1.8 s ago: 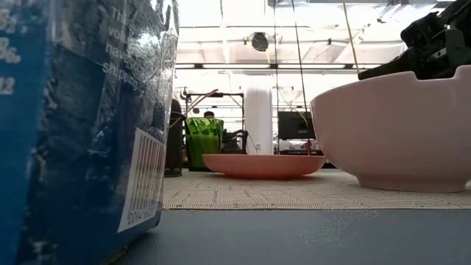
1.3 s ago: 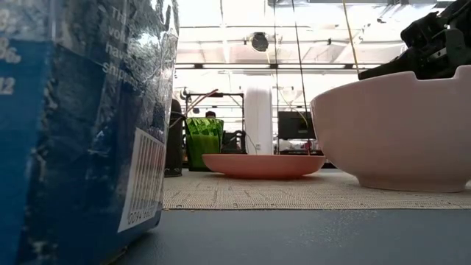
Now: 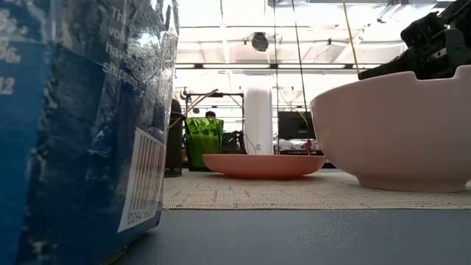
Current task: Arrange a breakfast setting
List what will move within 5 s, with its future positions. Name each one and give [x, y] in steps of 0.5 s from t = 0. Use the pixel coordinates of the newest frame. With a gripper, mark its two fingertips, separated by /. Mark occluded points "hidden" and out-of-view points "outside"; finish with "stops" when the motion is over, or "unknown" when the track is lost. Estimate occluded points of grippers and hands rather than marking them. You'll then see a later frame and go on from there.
blue cereal box: [77, 110] [77, 111] [75, 112] [75, 113] [74, 113] [75, 113] [77, 113] [79, 113] [91, 106] [144, 70] [178, 39]

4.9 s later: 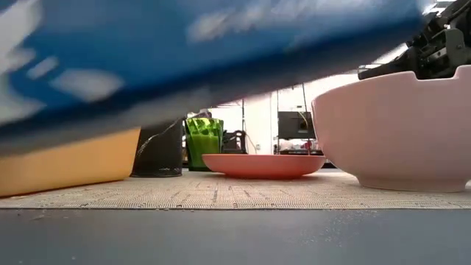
blue cereal box: [173, 44] [199, 18] [258, 18] [268, 22] [275, 26] [271, 28] [272, 28] [273, 26] [268, 28] [266, 30] [271, 27]
robot's right gripper: [360, 81]/[360, 81] [359, 72]/[359, 72] [359, 51]/[357, 54] [366, 29]/[353, 58] outside/[346, 19] outside outside/[303, 7] outside/[301, 2] outside/[303, 2] outside/[303, 3] outside

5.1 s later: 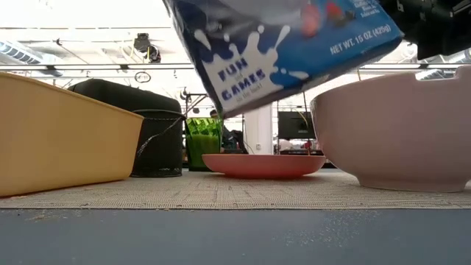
blue cereal box: [272, 26] [283, 11] [272, 2] hidden [272, 2] [265, 30] [254, 77] [288, 79] [306, 79] stops
salmon pink plate: [264, 166] [264, 166] [264, 166] [264, 166] [264, 166] [250, 162] [227, 155] [237, 146] [243, 139] stops
pale pink bowl: [405, 130] [405, 130] [405, 130] [405, 130] [405, 130] [401, 124] [394, 113] [391, 113] [401, 120] [407, 126] [406, 127]
black mesh utensil holder: [154, 144] [154, 144] [154, 144] [154, 144] [154, 144] [150, 144] [143, 144] stops
robot's left gripper: outside outside outside [177, 4]/outside outside [193, 11]/outside [192, 6]/outside [192, 5]/outside [192, 5]/outside outside outside

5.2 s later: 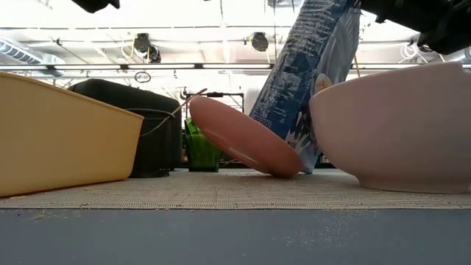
blue cereal box: [309, 79] [310, 80] [311, 80] [313, 81] [316, 82] [324, 79] [319, 63] [295, 41] [276, 34] [276, 35] [271, 35]
salmon pink plate: [245, 138] [246, 137] [246, 137] [246, 137] [241, 143] [234, 154] [229, 166] stops
robot's left gripper: outside [296, 2]/outside [309, 28]/[330, 15] [308, 30]/[328, 18] [312, 22]/[319, 18] [312, 11]/[312, 11] outside outside outside stops

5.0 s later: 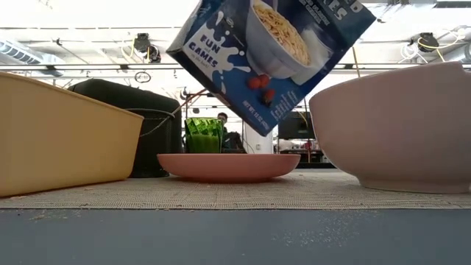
blue cereal box: [271, 35] [271, 35] [270, 27] [271, 13] [280, 7] [280, 6] [280, 6] [280, 6] [280, 6] [280, 4] [278, 2]
robot's left gripper: outside outside outside outside outside outside outside outside outside [190, 8]/outside [206, 15]/outside

